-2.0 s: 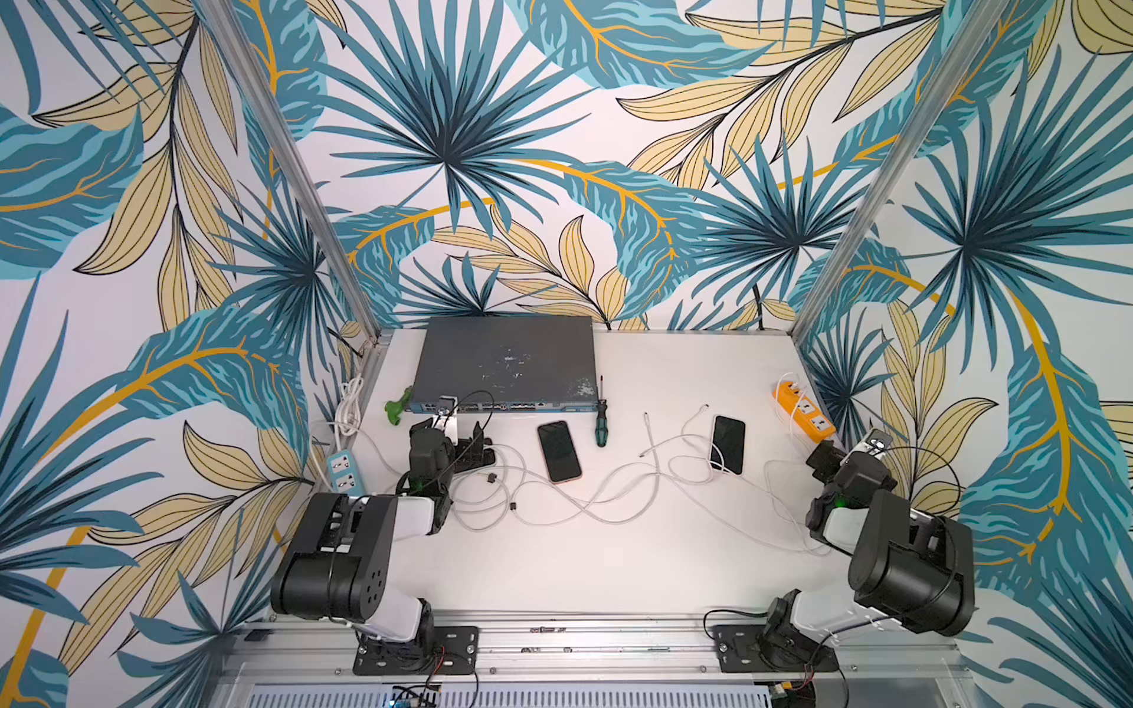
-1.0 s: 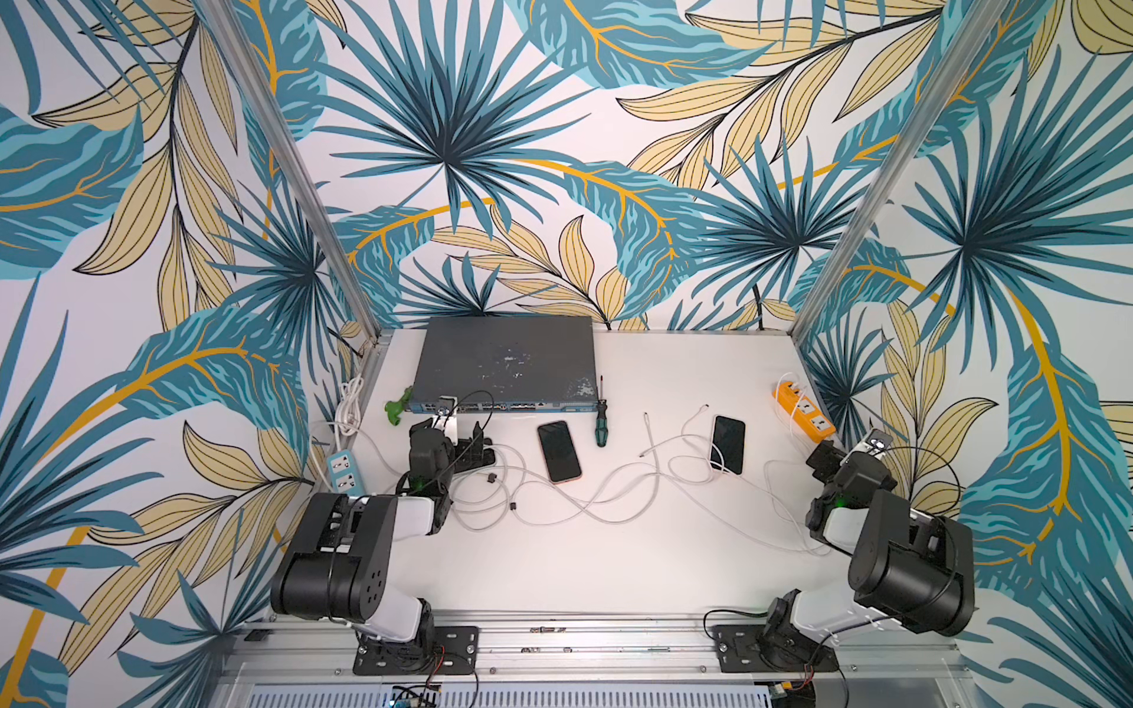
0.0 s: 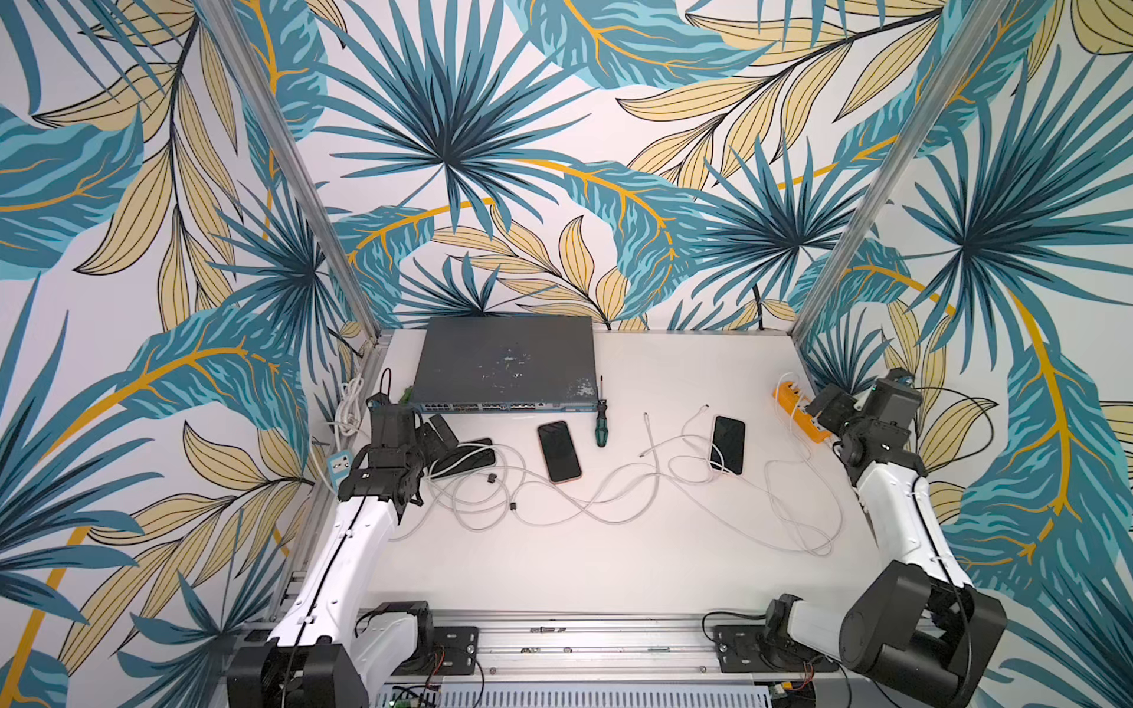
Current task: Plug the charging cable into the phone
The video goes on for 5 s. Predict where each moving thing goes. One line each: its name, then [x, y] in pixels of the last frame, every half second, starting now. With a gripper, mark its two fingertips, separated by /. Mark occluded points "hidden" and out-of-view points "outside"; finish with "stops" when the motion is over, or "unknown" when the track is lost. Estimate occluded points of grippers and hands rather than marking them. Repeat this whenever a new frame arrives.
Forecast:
black phone with white case: [728, 444] [728, 444] [728, 444] [727, 444] [726, 444] [726, 414] [717, 396] [693, 410] [679, 412] [663, 401] [650, 387]
left gripper: [457, 444]/[437, 416] [494, 460]/[478, 435] [495, 462]/[485, 440] [499, 465]/[496, 445] [503, 469]/[508, 451] [592, 449]/[600, 434] [667, 433]/[678, 421] [681, 425]/[689, 412] [674, 426]/[681, 414] [655, 423]/[661, 411] [642, 411]/[650, 399]
right gripper: [805, 409]/[828, 386] [738, 421]/[751, 396] [718, 423]/[740, 417] [713, 426]/[740, 426] [712, 430]/[742, 432] [714, 392]/[743, 399] [707, 369]/[735, 380] [686, 378]/[713, 392] [678, 379]/[704, 395] [681, 375]/[699, 384] [679, 387]/[687, 375]

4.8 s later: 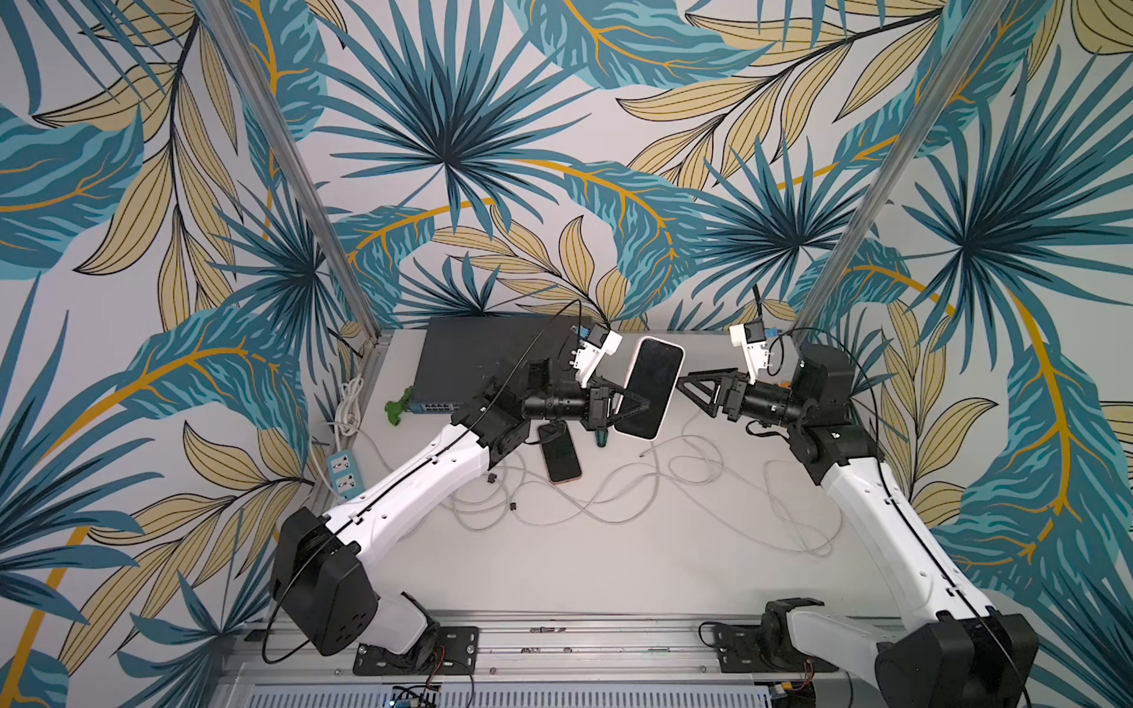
black phone with white case: [648, 388] [652, 385] [641, 384] [641, 392] [642, 394] [644, 404] [598, 406] [558, 418] [552, 423] stops
left gripper: [641, 412]/[648, 400] [645, 410]/[652, 399] [634, 407]/[641, 397] [634, 413]/[642, 404] [635, 416]/[644, 408] [648, 411]/[655, 402] [599, 413]/[606, 404] [556, 422]/[563, 415] stops
right gripper: [678, 386]/[687, 375] [681, 390]/[687, 374] [680, 401]/[682, 382] [660, 379]/[668, 366] [657, 371]/[664, 361] [655, 379]/[662, 368] [682, 374]/[692, 364] [703, 385]/[721, 386] [699, 400]/[716, 406] [693, 407]/[709, 413] [693, 411]/[708, 416]

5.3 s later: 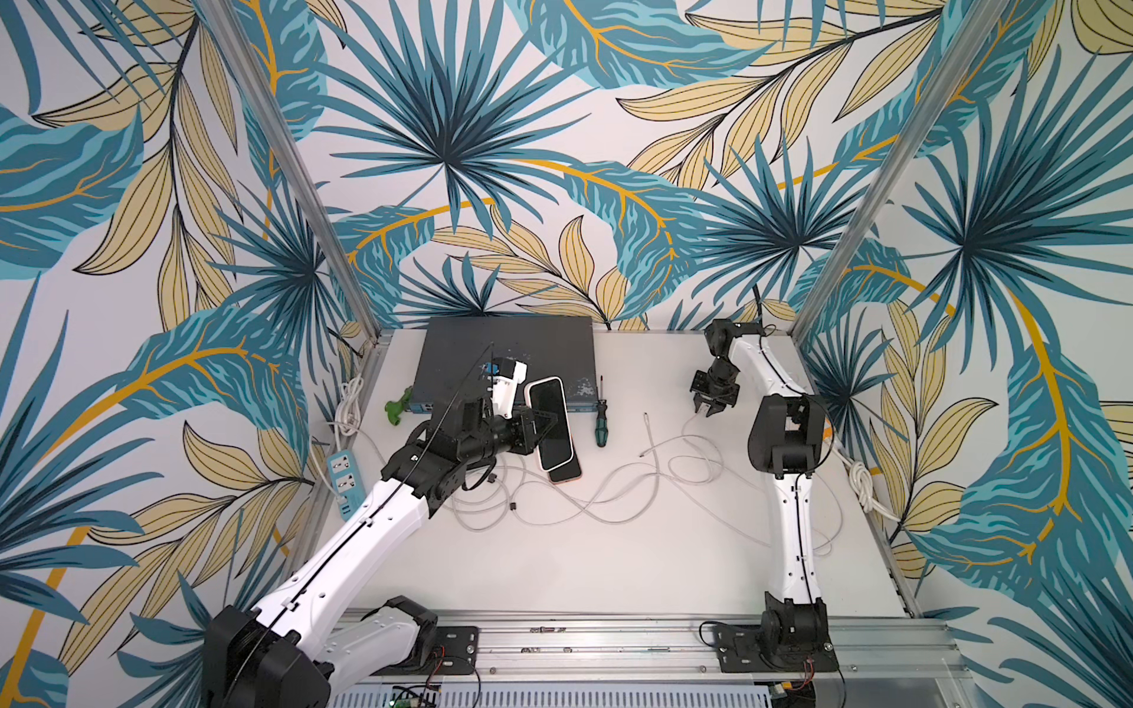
black phone with white case: [551, 425] [551, 425] [551, 422] [553, 408] [554, 395] [554, 363] stops
white charging cable: [758, 489] [758, 489] [758, 486] [760, 475] [761, 464] [752, 480] [735, 494] stops
left gripper: [549, 428]/[556, 419] [550, 428]/[557, 419] [551, 426]/[558, 417] [552, 413]/[559, 403] [552, 400]/[559, 389] [554, 370]/[558, 358] stops
right gripper: [696, 412]/[708, 416] [699, 411]/[707, 414] [702, 403]/[707, 405] [708, 366]/[712, 369] [713, 329]/[717, 333] [660, 389]/[664, 393] [605, 419]/[609, 425] [593, 404]/[595, 409] [589, 413]/[593, 418] stops

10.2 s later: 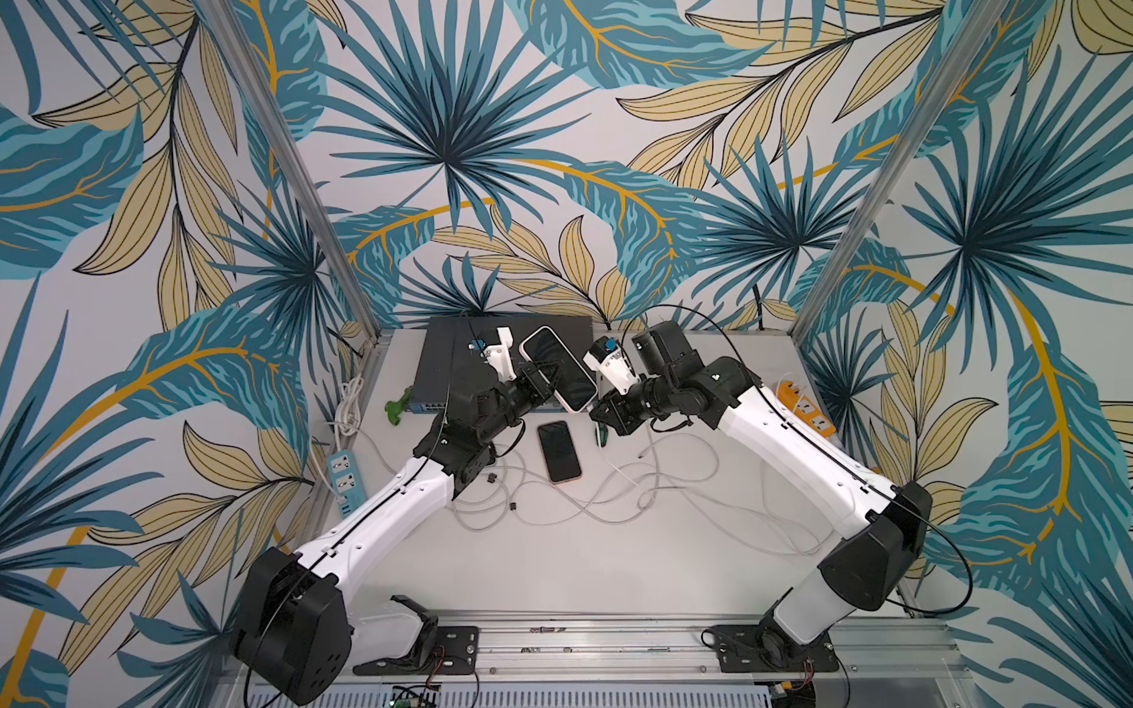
black phone with white case: [558, 368] [561, 370] [566, 373] [570, 374] [573, 374] [573, 373] [572, 372] [572, 376] [563, 395] [515, 426] [467, 457]
white charging cable: [729, 492] [730, 493] [731, 494] [731, 494] [731, 494] [731, 494] [732, 493] [732, 493] [728, 499] [714, 501] [701, 502]
left gripper: [556, 375]/[556, 363] [560, 377]/[560, 365] [564, 380]/[565, 368] [568, 381]/[570, 369] [571, 381]/[573, 369] [571, 380]/[573, 367] [571, 379]/[572, 366] [570, 383]/[572, 371] [561, 402]/[565, 391] [514, 433]/[517, 422] [467, 464]/[470, 453]
right gripper: [589, 414]/[593, 419] [592, 417]/[595, 422] [594, 421]/[598, 426] [596, 422]/[599, 427] [598, 421]/[602, 427] [600, 418]/[604, 423] [600, 415]/[604, 420] [604, 410]/[610, 412] [621, 398]/[641, 382] [584, 439]/[599, 430] [546, 479]/[557, 478]

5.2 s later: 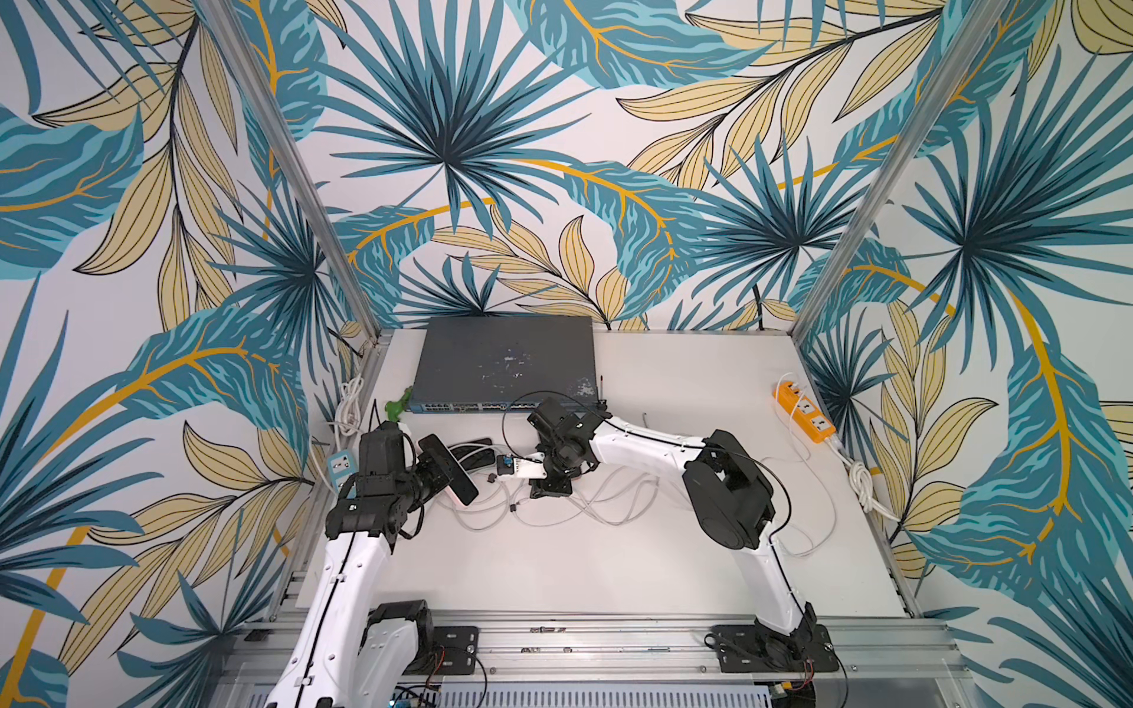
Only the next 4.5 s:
right gripper: [531, 496]/[540, 497] [524, 499]/[533, 503] [522, 500]/[530, 505] [522, 502]/[528, 506] [543, 486]/[549, 491] [557, 478]/[565, 485] [533, 506]/[537, 513] [528, 503]/[531, 510] stops

